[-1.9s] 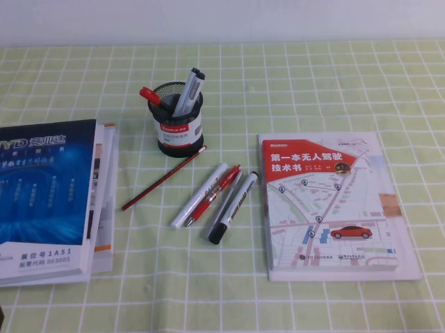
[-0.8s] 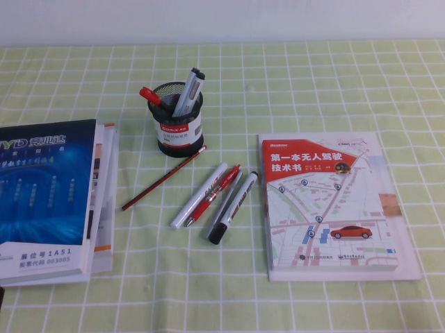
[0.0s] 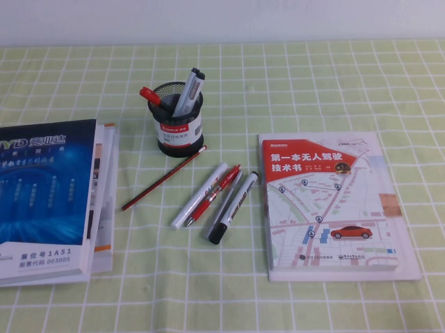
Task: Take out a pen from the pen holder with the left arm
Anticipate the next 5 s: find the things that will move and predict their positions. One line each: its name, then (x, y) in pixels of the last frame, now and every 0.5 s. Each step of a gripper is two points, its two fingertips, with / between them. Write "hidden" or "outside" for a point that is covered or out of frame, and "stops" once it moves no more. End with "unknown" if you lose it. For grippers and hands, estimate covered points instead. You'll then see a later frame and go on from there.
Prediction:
red-capped black marker pen: (165, 111) (165, 111) (165, 111) (165, 111) (165, 111) (165, 111) (165, 111) (165, 111) (170, 109) (171, 90) (159, 71)
robot's left gripper: outside outside (25, 143)/(25, 143) (91, 120)/(95, 120) (132, 109)/(157, 104) (136, 90)/(160, 82) (137, 87)/(160, 79) (142, 90)/(158, 84) (151, 88)/(156, 86) (155, 64)/(160, 63) (142, 16)/(148, 17)

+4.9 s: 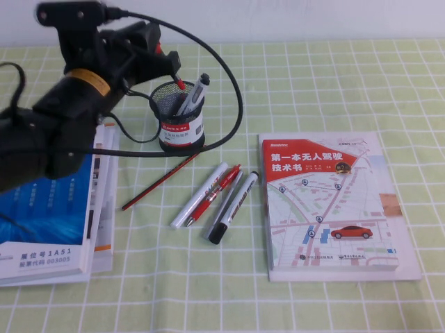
red-capped black marker pen: (169, 65) (119, 94) (138, 137) (157, 181) (167, 190) (174, 192) (177, 189) (180, 185) (184, 186) stops
robot's left gripper: (148, 28)/(153, 28) (108, 48)/(114, 49) (150, 116)/(155, 119) (179, 149)/(183, 152) (198, 152)/(202, 155) (205, 161)/(208, 164) (211, 153)/(214, 155) (212, 157)/(215, 159) (209, 153)/(220, 163) (200, 128)/(213, 137) (159, 152)/(159, 152)

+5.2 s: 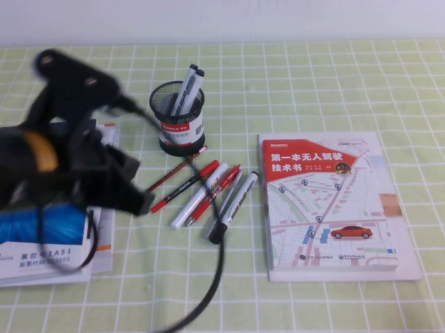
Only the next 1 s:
robot's left gripper: (130, 168)/(130, 168) (84, 219)/(85, 219) (45, 213)/(45, 213)

